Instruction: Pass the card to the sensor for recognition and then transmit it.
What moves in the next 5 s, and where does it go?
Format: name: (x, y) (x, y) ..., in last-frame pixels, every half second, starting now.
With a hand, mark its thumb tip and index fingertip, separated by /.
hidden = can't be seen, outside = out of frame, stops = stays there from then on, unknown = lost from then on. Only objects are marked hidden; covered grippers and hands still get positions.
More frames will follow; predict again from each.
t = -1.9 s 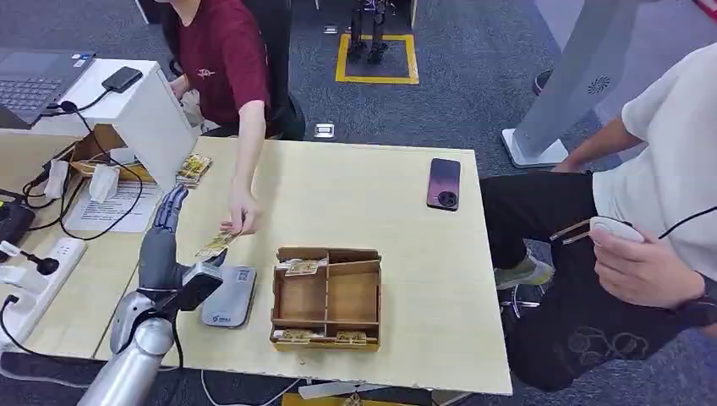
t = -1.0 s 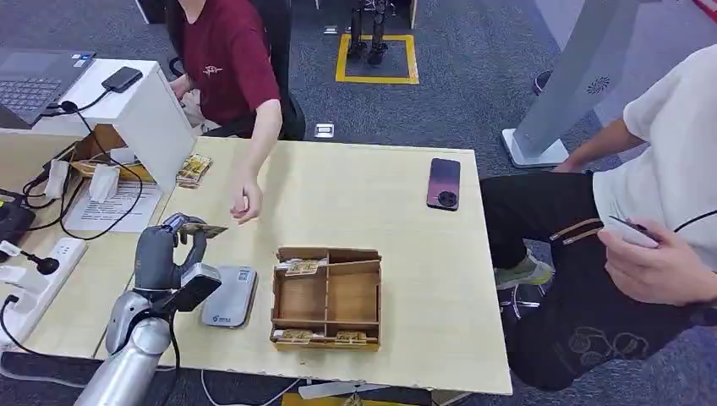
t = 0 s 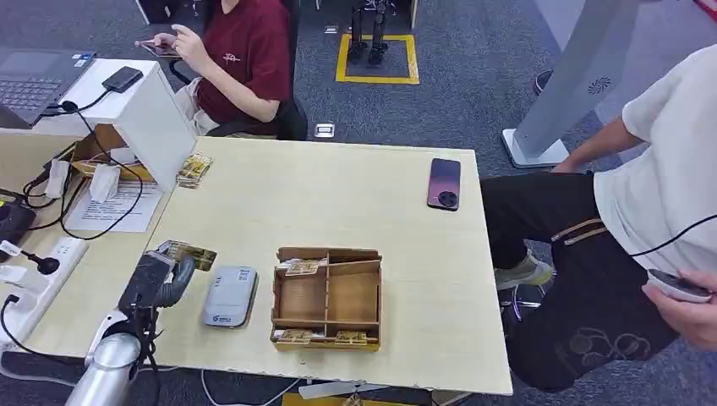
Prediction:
gold card: (188, 255) (192, 265) (209, 268) (216, 270) (215, 271) (214, 272) (213, 272) (212, 270) (196, 253) (142, 193) (159, 164)
white handheld controller: (679, 286) (691, 247) (670, 242) (644, 260) (632, 275) (620, 290) (625, 291) (643, 283) (634, 265) (553, 220) (537, 216)
left robot hand: (188, 259)/(175, 249) (190, 271)/(178, 257) (205, 274)/(197, 258) (213, 275)/(205, 257) (212, 276)/(204, 259) (211, 278)/(204, 260) (210, 277)/(202, 260) (210, 274)/(199, 260) (196, 257)/(182, 245) (143, 199)/(127, 188) (157, 167)/(156, 158)
seated person's right-side hand: (160, 37)/(173, 26) (183, 22)/(182, 10) (176, 22)/(177, 10) (174, 23)/(177, 12) (173, 23)/(176, 12) (172, 23)/(174, 11) (172, 23)/(175, 11) (174, 23)/(176, 12) (173, 25)/(175, 14) (168, 33)/(166, 21) (192, 119)/(193, 133)
seated person's left-side hand: (155, 39)/(137, 44) (147, 36)/(128, 41) (143, 40)/(125, 42) (142, 43)/(126, 46) (144, 41)/(127, 44) (146, 39)/(128, 41) (147, 39)/(129, 42) (148, 40)/(129, 43) (147, 44)/(133, 49) (146, 58)/(150, 66) (167, 79)/(169, 90)
operator's right-side hand: (681, 273)/(644, 289) (695, 233)/(657, 247) (673, 229)/(635, 242) (644, 247)/(611, 261) (630, 262)/(602, 279) (615, 277)/(592, 296) (622, 278)/(596, 296) (642, 270)/(608, 285) (640, 253)/(599, 265) (575, 214)/(531, 220) (558, 210)/(515, 216)

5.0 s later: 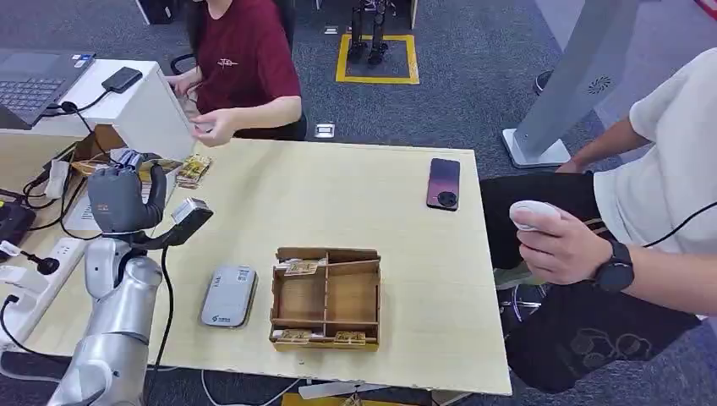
gold card: (159, 164) (163, 168) (173, 170) (188, 170) (188, 171) (186, 171) (186, 170) (187, 170) (187, 170) (187, 170) hidden
dark smartphone: hidden hidden (131, 48) (124, 24) (121, 15) (126, 10) (128, 8) (129, 7) (128, 4) (133, 15) (133, 24)
white handheld controller: (537, 216) (597, 217) (677, 213) hidden hidden (701, 267) (689, 260) (673, 251) hidden (652, 236) (650, 233)
left robot hand: (157, 167)/(156, 158) (164, 173)/(162, 161) (187, 205)/(166, 170) (210, 296)/(160, 230) (216, 346)/(170, 281) (239, 368)/(205, 305) (254, 380)/(234, 319) (267, 390)/(261, 331) (266, 390)/(267, 332) (273, 395)/(283, 340) (275, 381)/(278, 324)
seated person's right-side hand: (192, 119)/(193, 133) (177, 165)/(175, 177) (187, 166)/(187, 176) (194, 157)/(198, 169) (189, 162)/(190, 175) (186, 152)/(186, 165) (180, 153)/(178, 165) (174, 157)/(170, 170) (177, 172)/(176, 184) stops
seated person's left-side hand: (167, 79)/(169, 90) (153, 64)/(151, 76) (131, 36)/(118, 46) (128, 15)/(107, 22) (133, 12)/(110, 17) (137, 10)/(114, 12) (138, 8)/(116, 11) (139, 8)/(118, 10) (138, 7)/(117, 8) (139, 11)/(118, 15) (139, 15)/(120, 23)
operator's right-side hand: (558, 210)/(515, 216) (613, 207)/(570, 213) (698, 207)/(643, 203) outside (708, 267)/(690, 275) (703, 255)/(679, 262) (690, 247)/(664, 251) (676, 241)/(648, 241) (668, 233)/(641, 229) (661, 230)/(635, 225) (654, 227)/(629, 221)

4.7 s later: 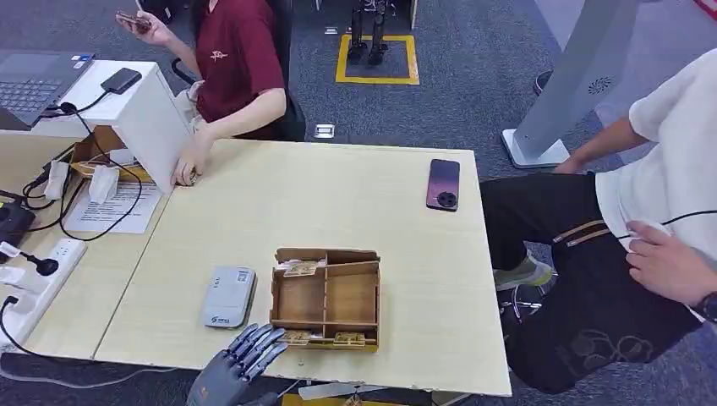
gold card: (292, 336) (292, 336) (292, 336) (292, 336) (292, 336) (292, 336) (292, 336) (292, 336) (289, 339) (285, 335) (271, 306)
dark smartphone: (134, 20) (132, 27) (134, 24) (135, 28) (136, 37) hidden (130, 53) (139, 47) (143, 39) (145, 35) (147, 34)
white handheld controller: (652, 236) (649, 231) (649, 230) (649, 228) (647, 226) (645, 224) (643, 223) (644, 224) (646, 225) (692, 199) hidden
left robot hand: (274, 396)/(286, 343) (276, 371)/(272, 311) (282, 375)/(281, 317) (286, 378)/(288, 322) (289, 378)/(292, 323) (295, 373)/(297, 321) (298, 364)/(301, 317) (298, 356)/(304, 322) (291, 341)/(294, 333) (287, 339)/(292, 329) (271, 311)/(278, 301)
seated person's left-side hand: (139, 12)/(119, 18) (139, 17)/(121, 27) (143, 16)/(120, 21) (145, 19)/(119, 22) (139, 33)/(123, 41) (127, 45)/(125, 56) (125, 39)/(116, 49) (131, 32)/(116, 41) (133, 25)/(117, 33) (136, 21)/(118, 28) (138, 19)/(120, 26)
operator's right-side hand: (656, 230)/(630, 224) (653, 225)/(629, 219) (655, 224)/(631, 217) (655, 223)/(630, 216) (653, 221)/(627, 214) (650, 219)/(626, 213) (648, 219)/(624, 213) (649, 221)/(625, 215) (652, 223)/(627, 219) (697, 192)/(683, 192) outside

